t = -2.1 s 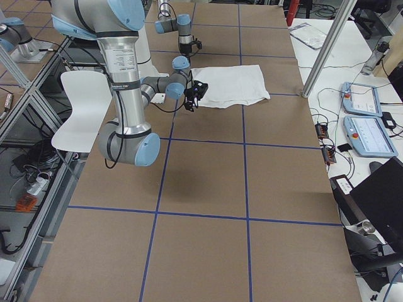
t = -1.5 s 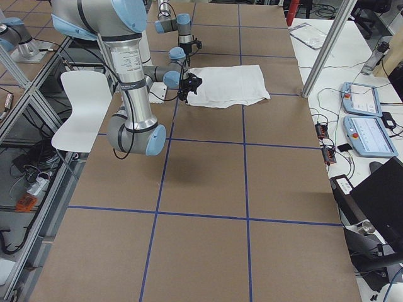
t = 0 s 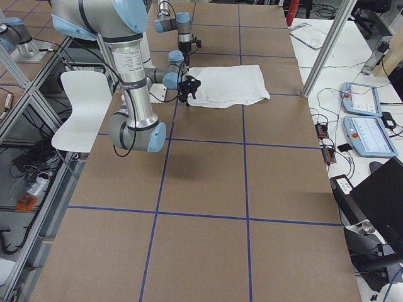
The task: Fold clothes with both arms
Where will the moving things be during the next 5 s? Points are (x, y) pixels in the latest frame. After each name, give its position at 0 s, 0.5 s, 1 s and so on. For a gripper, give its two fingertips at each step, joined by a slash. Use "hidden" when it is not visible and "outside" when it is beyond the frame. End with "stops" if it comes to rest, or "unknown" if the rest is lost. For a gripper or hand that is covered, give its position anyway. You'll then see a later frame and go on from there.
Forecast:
white cloth: (227, 86) (226, 86) (225, 85) (223, 85) (213, 86) (216, 86) (220, 86) (223, 86) (225, 86) stops
robot's left gripper: (188, 72)/(188, 72) (188, 72)/(188, 72) (188, 71)/(188, 71) (182, 62)/(182, 62) (180, 53)/(180, 53) (201, 57)/(201, 57) (214, 58)/(214, 58) (224, 59)/(224, 59) (232, 61)/(232, 61) (235, 62)/(235, 63) (237, 61)/(238, 63)
robot's right gripper: (195, 99)/(188, 105) (194, 101)/(192, 102) (194, 97)/(193, 98) (186, 86)/(185, 87) (182, 81)/(181, 82) (202, 80)/(201, 81) (223, 82)/(222, 83) (232, 84)/(232, 85) (238, 86)/(238, 87) (241, 88)/(240, 89) (244, 87)/(241, 91)

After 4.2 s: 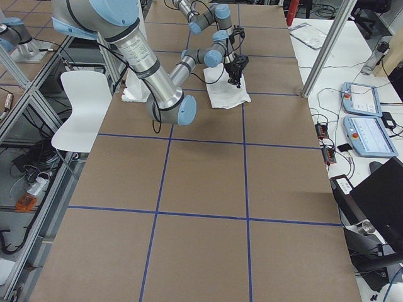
robot's left gripper: (233, 62)/(233, 62) (236, 62)/(236, 63) (236, 59)/(237, 64) (235, 54)/(234, 61) (236, 52)/(235, 58) (236, 50)/(234, 56) (235, 50)/(234, 56) (234, 52)/(232, 59) (233, 59)/(232, 67) (238, 61)/(237, 70) (253, 55)/(254, 65)
robot's right gripper: (240, 87)/(239, 88) (242, 89)/(241, 90) (244, 85)/(240, 91) (236, 81)/(232, 91) (229, 84)/(226, 93) (245, 88)/(244, 96) (261, 86)/(260, 96) (264, 82)/(264, 92) (260, 84)/(260, 94) stops

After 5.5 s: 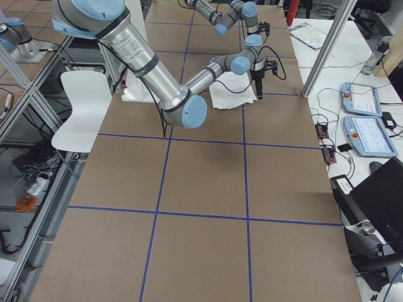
robot's left gripper: (257, 47)/(257, 56) (250, 27)/(246, 34) (247, 3)/(241, 11) outside outside outside stops
robot's right gripper: (259, 89)/(260, 99) (261, 104)/(266, 116) (250, 153)/(260, 169) (211, 193)/(215, 215) (196, 195)/(197, 218) stops

